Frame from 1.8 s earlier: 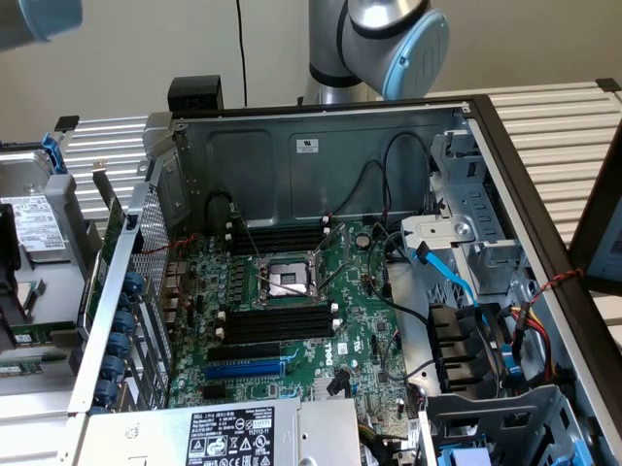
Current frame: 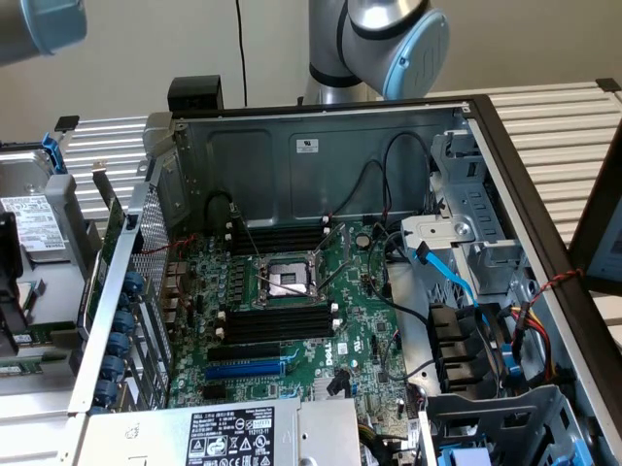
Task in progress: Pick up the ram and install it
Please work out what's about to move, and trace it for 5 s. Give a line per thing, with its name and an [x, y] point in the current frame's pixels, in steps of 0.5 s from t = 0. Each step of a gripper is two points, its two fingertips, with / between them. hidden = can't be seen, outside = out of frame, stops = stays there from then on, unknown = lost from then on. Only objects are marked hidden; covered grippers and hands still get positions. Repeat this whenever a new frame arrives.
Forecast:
black two-finger gripper: [13, 358]/[25, 331] [13, 361]/[26, 333] [15, 363]/[27, 336] [17, 366]/[29, 339] [20, 371]/[32, 344] [22, 372]/[33, 346] [23, 373]/[33, 348] [24, 372]/[33, 351] [27, 369]/[32, 357] [28, 365]/[30, 360] [24, 358]/[26, 353]

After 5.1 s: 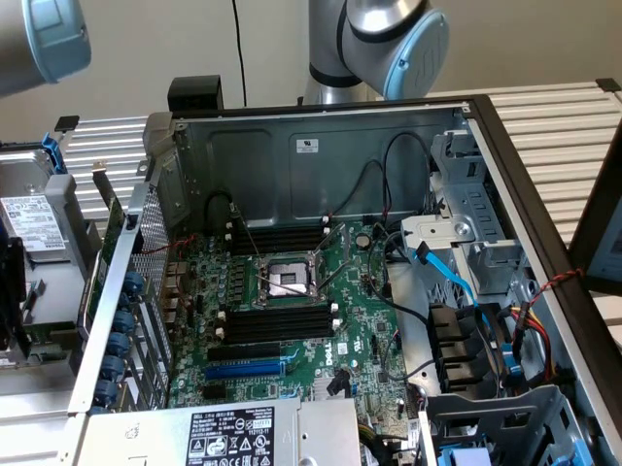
green RAM stick: [8, 356] [3, 344] [0, 330] [0, 312] [0, 294] [0, 273] [0, 252] [0, 230] [8, 212] [17, 196] [27, 180]
black two-finger gripper: [23, 356]/[25, 351] [15, 342]/[17, 338] [6, 328]/[8, 323] outside outside outside outside outside outside outside outside

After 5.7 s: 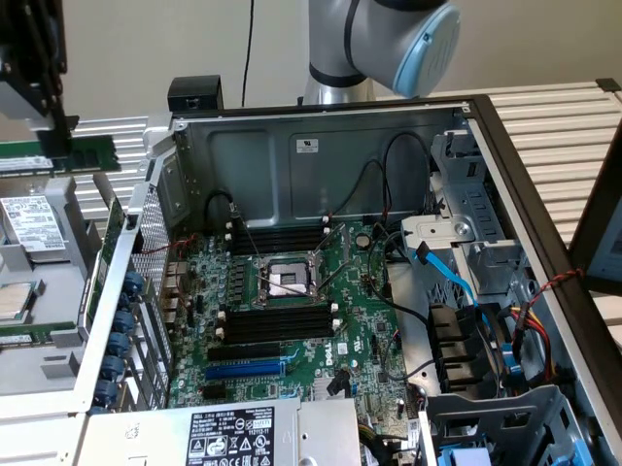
green RAM stick: [41, 157] [66, 154] [91, 151] [116, 148] [140, 144] [163, 139] [188, 137] [213, 135] [227, 133] [238, 133] [241, 141]
black two-finger gripper: [56, 157]/[58, 151] [82, 154]/[84, 148] [108, 151]/[109, 145] [134, 147]/[135, 141] [158, 143]/[159, 137] [181, 138]/[182, 132] [206, 136]/[207, 130] [231, 134]/[232, 128] [245, 133]/[246, 127] [255, 132]/[256, 127] [259, 139]/[260, 134]

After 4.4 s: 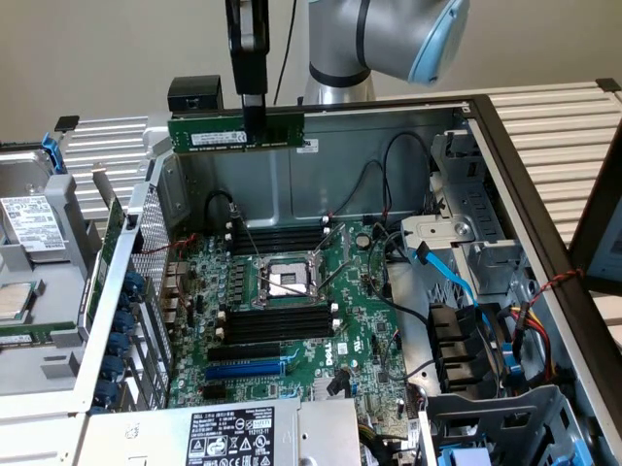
green RAM stick: [237, 132] [241, 139] [244, 147] [248, 154] [253, 178] [259, 205] [263, 220] [264, 227] [266, 233] [268, 239] [269, 245]
black two-finger gripper: [255, 131]/[256, 125] [258, 138]/[259, 132] [262, 145]/[263, 139] [265, 152]/[266, 146] [271, 176]/[271, 170] [276, 203]/[276, 197] [279, 218]/[279, 213] [280, 225]/[280, 220] [281, 231]/[281, 226] [283, 237]/[283, 232] [284, 243]/[284, 238]

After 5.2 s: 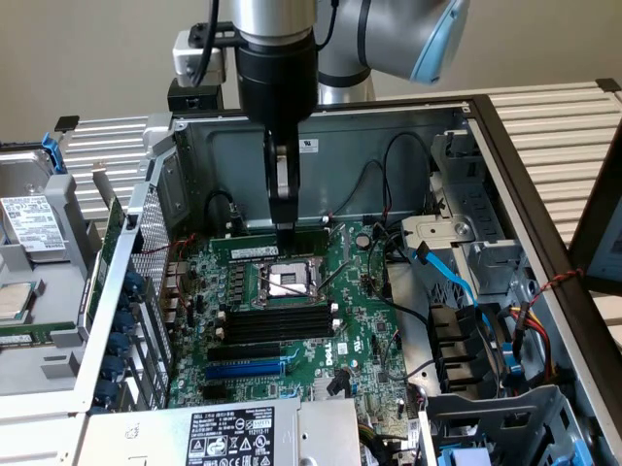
green RAM stick: [270, 248] [271, 254] [272, 262] [273, 269] [274, 279] [276, 288] [277, 293] [278, 296] stops
black two-finger gripper: [285, 246]/[285, 241] [286, 253]/[286, 248] [287, 261]/[287, 256] [288, 268]/[288, 263] [289, 278]/[289, 273] [291, 287]/[291, 282] [291, 292]/[291, 287] [292, 295]/[292, 291] stops

